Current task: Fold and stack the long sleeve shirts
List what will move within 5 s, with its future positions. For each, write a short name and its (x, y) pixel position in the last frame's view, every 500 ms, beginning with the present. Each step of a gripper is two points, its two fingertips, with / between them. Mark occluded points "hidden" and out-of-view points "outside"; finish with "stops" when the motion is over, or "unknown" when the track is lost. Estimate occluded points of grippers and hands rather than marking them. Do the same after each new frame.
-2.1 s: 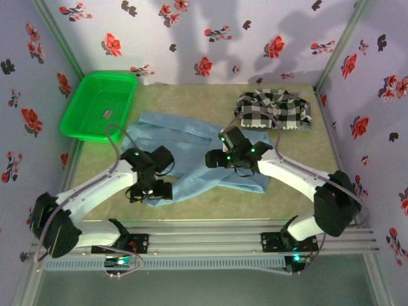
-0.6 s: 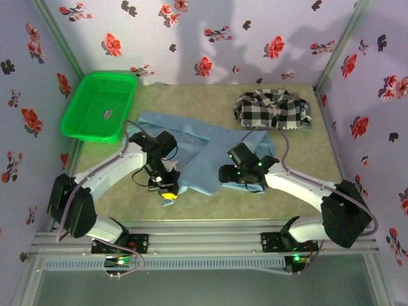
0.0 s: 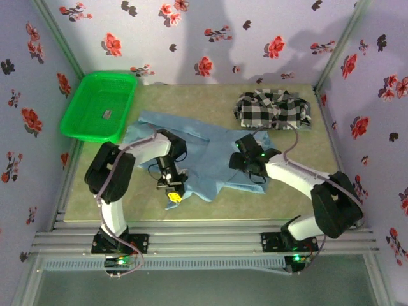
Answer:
robot's left gripper: (179, 201)/(179, 201) (173, 177)/(183, 175) (169, 168)/(180, 165) (146, 159)/(167, 151) (124, 154)/(147, 145) (122, 150)/(147, 143) (146, 170)/(169, 170) (152, 183)/(176, 182) (161, 184)/(178, 180) (169, 179)/(178, 175) (171, 171)/(172, 171)
robot's right gripper: (235, 163)/(251, 167) (217, 162)/(233, 164) (187, 194)/(201, 186) (184, 210)/(195, 195) (196, 193)/(198, 189) (195, 195)/(196, 193) (191, 177)/(194, 175) (193, 173)/(202, 169) (196, 158)/(213, 151) (205, 166)/(222, 159) (208, 168)/(226, 162)

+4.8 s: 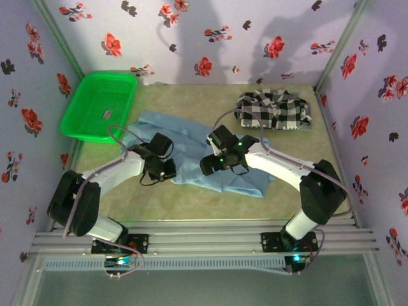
light blue long sleeve shirt: (197, 154) (197, 154) (197, 153) (196, 153) (196, 152) (196, 151) (196, 152) (196, 152) (195, 152) (195, 153) (181, 157)
robot's left gripper: (172, 177)/(173, 176) (172, 146)/(172, 146) (163, 120)/(163, 120) (154, 112)/(154, 112) (149, 109)/(149, 109) (148, 107)/(148, 107) (147, 116)/(147, 115) (135, 104)/(149, 94) (151, 119)/(162, 116) (149, 137)/(160, 135) (140, 162)/(152, 158)
robot's right gripper: (206, 168)/(224, 162) (217, 160)/(237, 158) (231, 157)/(251, 158) (229, 162)/(249, 164) (227, 162)/(247, 163) (226, 155)/(245, 157) (222, 149)/(240, 152) (223, 151)/(241, 153) (231, 158)/(249, 161) (230, 178)/(243, 182) (222, 163)/(235, 167)

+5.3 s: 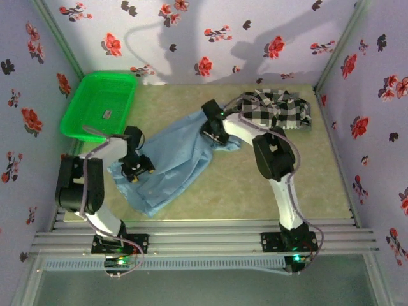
light blue long sleeve shirt: (170, 160) (164, 154) (164, 154) (165, 155) (166, 156) (168, 157) (170, 155) stops
robot's left gripper: (138, 179)/(150, 172) (142, 168)/(154, 159) (139, 154)/(149, 149) (139, 178)/(149, 174) (139, 184)/(149, 179) (138, 185)/(149, 181) (144, 187)/(155, 182) (148, 156)/(164, 147) (159, 124)/(173, 120) (164, 113)/(175, 111) (164, 102)/(169, 101)
robot's right gripper: (207, 134)/(220, 141) (191, 114)/(206, 120) (176, 150)/(186, 151) (192, 151)/(203, 153) (205, 115)/(215, 119) (209, 124)/(213, 127) (204, 92)/(206, 98) (207, 86)/(214, 97) (186, 152)/(196, 157) (178, 171)/(187, 173) (181, 179)/(189, 181)

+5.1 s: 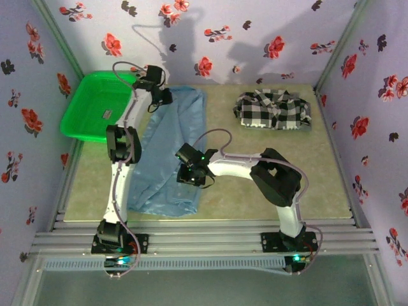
light blue long sleeve shirt: (170, 155) (172, 157) (172, 157) (173, 155) (179, 150) (183, 149) (183, 149) (183, 149) (182, 150) (179, 148) (179, 143)
robot's left gripper: (165, 102)/(169, 101) (168, 107)/(174, 105) (155, 93)/(170, 86) (123, 139)/(144, 130) (123, 179)/(144, 168) (139, 201)/(157, 189) (144, 206)/(162, 195) (151, 206)/(163, 197) (158, 201)/(159, 201) (153, 196)/(154, 196) (152, 175)/(152, 175)
robot's right gripper: (181, 181)/(189, 182) (185, 182)/(193, 184) (193, 171)/(205, 174) (181, 176)/(192, 179) (195, 162)/(207, 166) (204, 165)/(221, 169) (211, 188)/(227, 193) (210, 189)/(226, 194) (218, 191)/(219, 192) (211, 194)/(212, 194) (207, 160)/(207, 160)

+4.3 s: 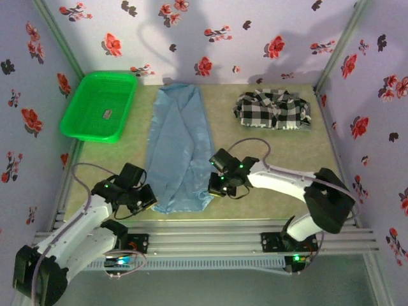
light blue long sleeve shirt: (180, 150) (179, 145) (178, 140) (178, 136) (178, 135) (178, 134) (178, 134) stops
robot's left gripper: (154, 202)/(154, 202) (153, 184)/(154, 183) (149, 159)/(150, 158) (147, 150)/(147, 149) (149, 145)/(149, 144) (135, 128)/(145, 112) (140, 184)/(152, 172) (157, 177)/(160, 174) (165, 139)/(166, 139) (164, 133)/(173, 119) (152, 169)/(166, 156)
robot's right gripper: (212, 192)/(212, 193) (209, 172)/(209, 172) (209, 148)/(210, 148) (210, 140)/(211, 141) (209, 137)/(210, 138) (210, 118)/(222, 126) (209, 163)/(214, 165) (204, 159)/(208, 161) (203, 159)/(208, 161) (193, 154)/(198, 156) (185, 123)/(191, 128)

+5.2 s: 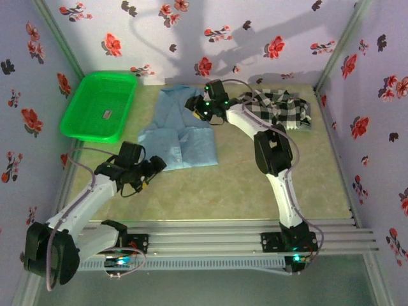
light blue long sleeve shirt: (178, 131) (178, 131) (178, 130) (178, 130) (179, 134) (187, 147) (195, 159) (194, 161) stops
robot's left gripper: (148, 181)/(163, 167) (154, 182)/(168, 166) (160, 181)/(171, 164) (165, 180)/(174, 163) (165, 179)/(173, 168) (149, 166)/(160, 157) (145, 158)/(161, 148) (151, 151)/(166, 143) (142, 136)/(157, 127) (133, 157)/(148, 145) (147, 153)/(154, 146)
robot's right gripper: (185, 108)/(193, 114) (191, 143)/(195, 145) (174, 128)/(179, 132) (192, 134)/(198, 136) (199, 157)/(203, 157) (174, 193)/(181, 194) (199, 143)/(208, 145) (206, 159)/(211, 160) (199, 160)/(209, 164) (176, 131)/(188, 132) (175, 135)/(187, 137)

